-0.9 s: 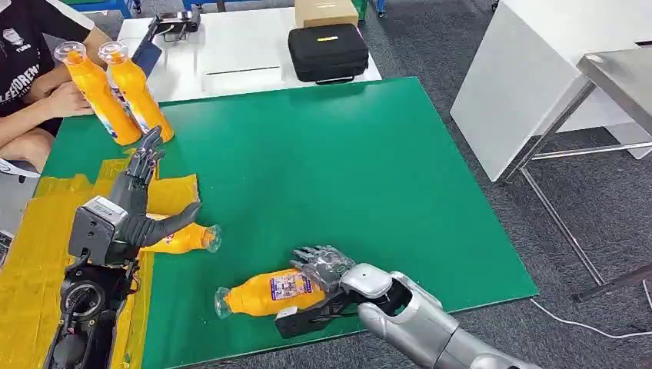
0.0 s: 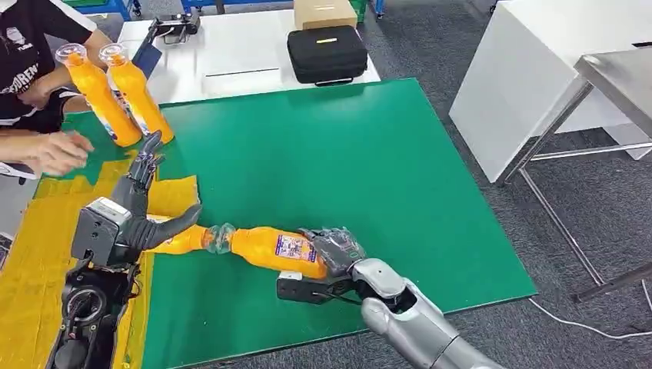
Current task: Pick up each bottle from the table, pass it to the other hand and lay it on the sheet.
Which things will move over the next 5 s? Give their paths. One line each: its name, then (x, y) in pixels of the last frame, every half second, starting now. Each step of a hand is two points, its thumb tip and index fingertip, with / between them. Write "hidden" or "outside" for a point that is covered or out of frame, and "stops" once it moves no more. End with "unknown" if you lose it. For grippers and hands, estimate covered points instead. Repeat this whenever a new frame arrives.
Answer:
orange drink bottle: (276, 251) (353, 184) (360, 160) (286, 186) (263, 199) (240, 212) (240, 212) (236, 214) (190, 206) (144, 198) (134, 200)
orange drink bottle: (162, 234) (88, 183) (54, 139) (64, 105) stops
left robot hand: (200, 207)/(159, 132) (221, 219)/(193, 139) (241, 231)/(226, 146) (260, 245)/(256, 150) (258, 242)/(257, 145) (256, 239)/(258, 141) (256, 236)/(265, 177) (255, 239)/(258, 190) (220, 227)/(220, 179) (185, 216)/(181, 168) (178, 215)/(176, 173)
right robot hand: (305, 272)/(300, 231) (334, 219)/(363, 192) (327, 206)/(367, 175) (276, 239)/(304, 187) (263, 249)/(281, 190) (251, 259)/(259, 193) (249, 259)/(259, 194) (244, 263)/(254, 192) (267, 261)/(280, 175) (290, 259)/(306, 159) (300, 269)/(309, 159)
human hand on the left: (79, 138)/(93, 149) (37, 134)/(60, 161) (34, 131)/(61, 161) (76, 130)/(101, 149) (74, 113)/(95, 127) (72, 96)/(90, 106) stops

